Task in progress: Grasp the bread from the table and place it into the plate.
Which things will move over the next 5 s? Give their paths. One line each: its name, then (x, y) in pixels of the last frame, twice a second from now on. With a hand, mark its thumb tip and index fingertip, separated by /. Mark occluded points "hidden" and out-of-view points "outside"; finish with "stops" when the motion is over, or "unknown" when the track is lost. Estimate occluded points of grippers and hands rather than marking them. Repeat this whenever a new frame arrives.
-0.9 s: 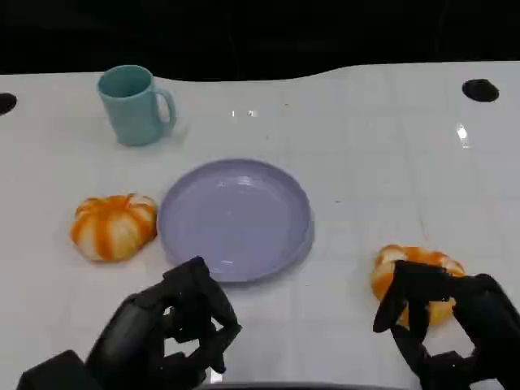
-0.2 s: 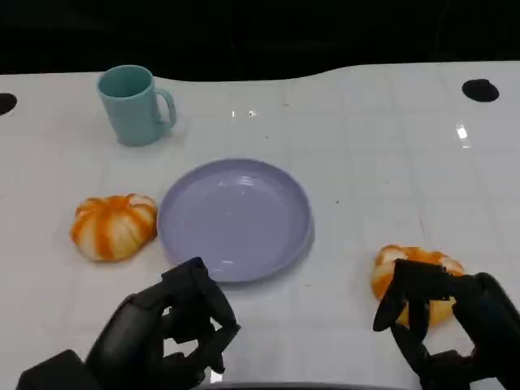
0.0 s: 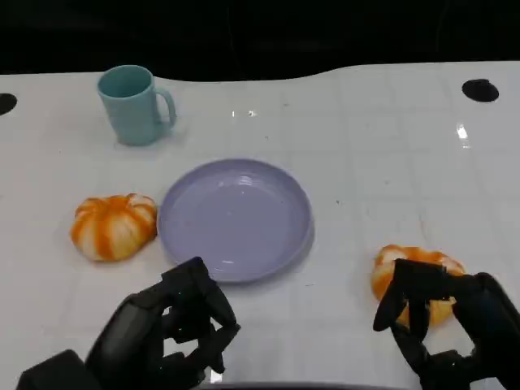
orange striped bread roll: (417, 285) (417, 285) (417, 285) (417, 285) (417, 285) (417, 285) (417, 285) (412, 282) (409, 275) (411, 262) (409, 242)
right robot hand: (394, 325)/(377, 328) (394, 323)/(377, 327) (388, 314)/(360, 294) (402, 327)/(368, 272) (417, 340)/(375, 251) (409, 336)/(377, 250) (394, 328)/(378, 256) (379, 307)/(373, 255) (374, 293)/(372, 251) (377, 285)/(374, 242) (379, 270)/(372, 226)

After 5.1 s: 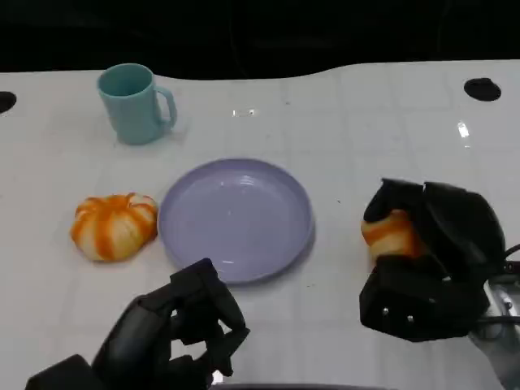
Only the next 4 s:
orange striped bread roll: (404, 233) (357, 205) (300, 202) (255, 204) (213, 227) stops
right robot hand: (377, 261)/(367, 219) (332, 233)/(323, 193) (280, 231)/(267, 193) (238, 227)/(219, 181) (232, 216)/(212, 151) (278, 244)/(254, 190) (324, 272)/(296, 229) (364, 297)/(337, 272) (395, 318)/(374, 319)

